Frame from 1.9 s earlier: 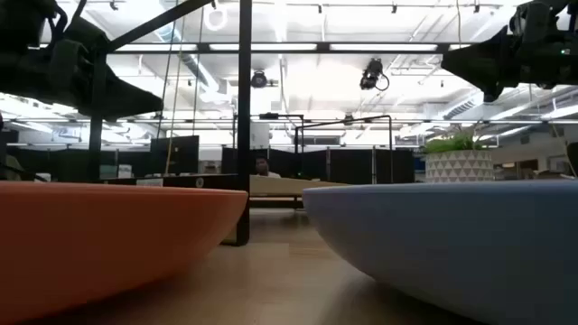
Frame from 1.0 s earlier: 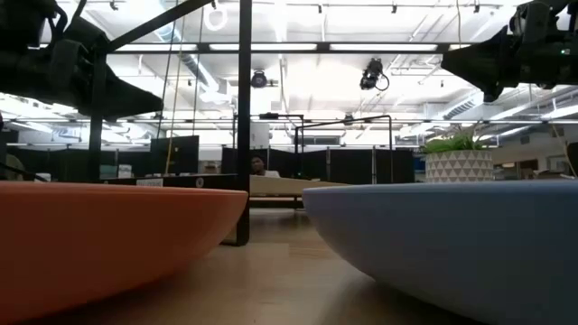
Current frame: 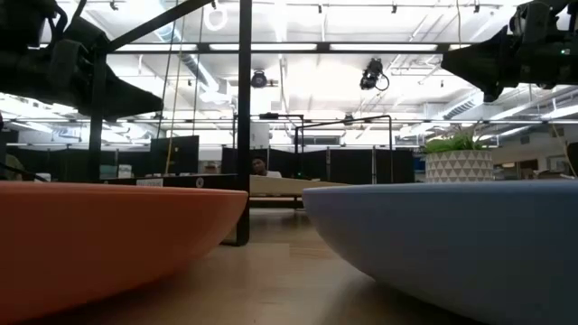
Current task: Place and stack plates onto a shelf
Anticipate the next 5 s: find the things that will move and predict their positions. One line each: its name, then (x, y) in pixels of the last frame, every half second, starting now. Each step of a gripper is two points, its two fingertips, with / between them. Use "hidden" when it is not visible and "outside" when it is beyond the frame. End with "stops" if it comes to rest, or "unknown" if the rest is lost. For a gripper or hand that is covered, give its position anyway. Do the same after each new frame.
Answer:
robot's left gripper: (163, 105)/(160, 102) (163, 101)/(161, 97) (153, 86)/(146, 76) (126, 48)/(110, 34) (155, 67)/(146, 59) (156, 36)/(148, 28) stops
robot's right gripper: (441, 57)/(440, 64) (441, 57)/(440, 64) (441, 57)/(440, 64) (442, 55)/(440, 62) (442, 52)/(440, 61) (429, 82)/(429, 88) (439, 146)/(442, 147) (468, 192)/(474, 189) (489, 218)/(490, 214) (490, 197)/(491, 197) (437, 124)/(437, 124)

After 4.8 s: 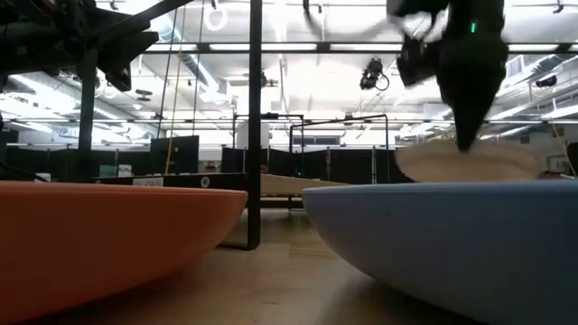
beige plate: (468, 163) (413, 163) (358, 163) (325, 170) (324, 178) stops
pale green plate: hidden hidden hidden hidden hidden hidden hidden hidden (480, 175) (408, 141) (359, 130)
robot's right gripper: (464, 148)/(464, 148) (384, 135)/(384, 135) (345, 158)/(344, 158) (338, 160)/(337, 160) (349, 152)/(346, 151) (423, 157)/(414, 156) (474, 200)/(465, 197) (486, 216)/(483, 215) (464, 177)/(464, 177) (406, 125)/(406, 125) (347, 122)/(347, 122)

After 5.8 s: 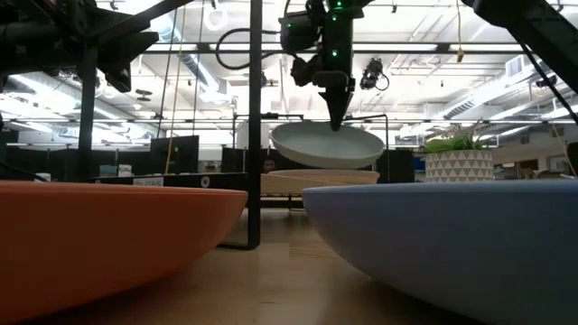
pale green plate: (327, 145) (326, 155) (325, 165) (325, 169) (326, 171) stops
blue plate: (470, 247) (470, 247) (470, 247) (470, 247) (470, 247) (470, 247) (470, 247) (469, 247) (465, 247) (474, 240) (431, 131)
robot's right gripper: (336, 130)/(336, 130) (331, 133)/(332, 132) (324, 93)/(325, 93) (292, 133)/(294, 132) (265, 155)/(268, 154) (281, 114)/(283, 114) (388, 133)/(387, 136) (483, 187)/(470, 196) (498, 211)/(489, 217) (491, 197)/(491, 197) (430, 119)/(430, 119)

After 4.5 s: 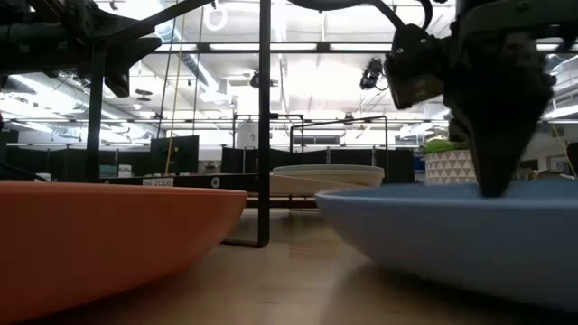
blue plate: (474, 240) (431, 131) (305, 129) (276, 147) (262, 155) stops
peach plate: hidden hidden hidden hidden hidden hidden hidden hidden hidden (399, 115) (331, 122)
robot's right gripper: (491, 197)/(491, 197) (430, 119)/(430, 119) (331, 118)/(331, 118) (288, 149)/(289, 149) (297, 117)/(299, 121) (439, 146)/(430, 149) outside outside (552, 164)/(552, 164) (365, 100)/(365, 100) (311, 102)/(311, 102)

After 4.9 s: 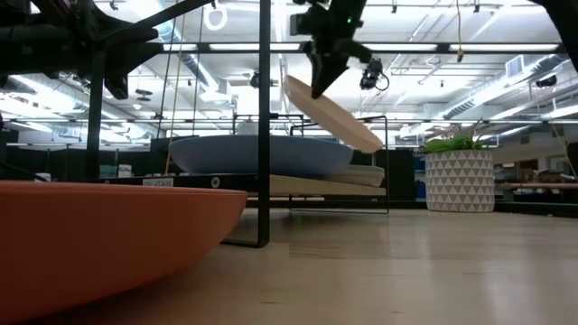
peach plate: (331, 115) (331, 150) (332, 157) (333, 164) (332, 167) stops
robot's left gripper: (161, 44)/(156, 34) (161, 45)/(156, 34) (161, 46)/(156, 36) (162, 49)/(157, 38) (162, 53)/(157, 42) (162, 54)/(157, 43) (162, 54)/(157, 43) (164, 36)/(161, 24) (184, 86)/(188, 82) (178, 163)/(186, 161) (182, 182)/(192, 187)
robot's right gripper: (313, 98)/(313, 98) (314, 121)/(312, 120) (319, 119)/(316, 117) (361, 137)/(360, 135) (387, 151)/(387, 151) (377, 154)/(377, 154) (408, 151)/(408, 151) (397, 169)/(397, 169) (410, 156)/(410, 156) (434, 138)/(434, 138) (435, 130)/(435, 130)

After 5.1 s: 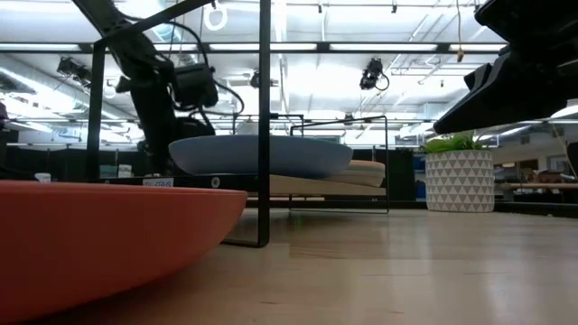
blue plate: (261, 156) (261, 156) (261, 156) (261, 156) (264, 156) (275, 156) stops
dark green plate: hidden hidden hidden (230, 81) (246, 93) (265, 70) (267, 68) (274, 56) (282, 47) (300, 44) (313, 49)
black metal and wood shelf: (244, 149) (244, 149) (244, 149) (244, 149) (247, 149) (256, 149) stops
robot's left gripper: (180, 189)/(189, 195) (176, 202)/(176, 203) (203, 138)/(203, 138) (181, 62)/(180, 62) (183, 92)/(183, 92) (233, 53)/(233, 53) (244, 11)/(244, 11) (242, 30)/(242, 30) (250, 20)/(249, 20) outside outside
robot's right gripper: (435, 130)/(435, 130) (444, 128)/(443, 128) (447, 136)/(447, 136) (448, 139)/(448, 139) (445, 133)/(445, 133) (445, 133)/(444, 133) (413, 114)/(413, 114) (363, 52)/(363, 43) (335, 55)/(331, 32) (329, 53)/(326, 44) (360, 85)/(355, 77)

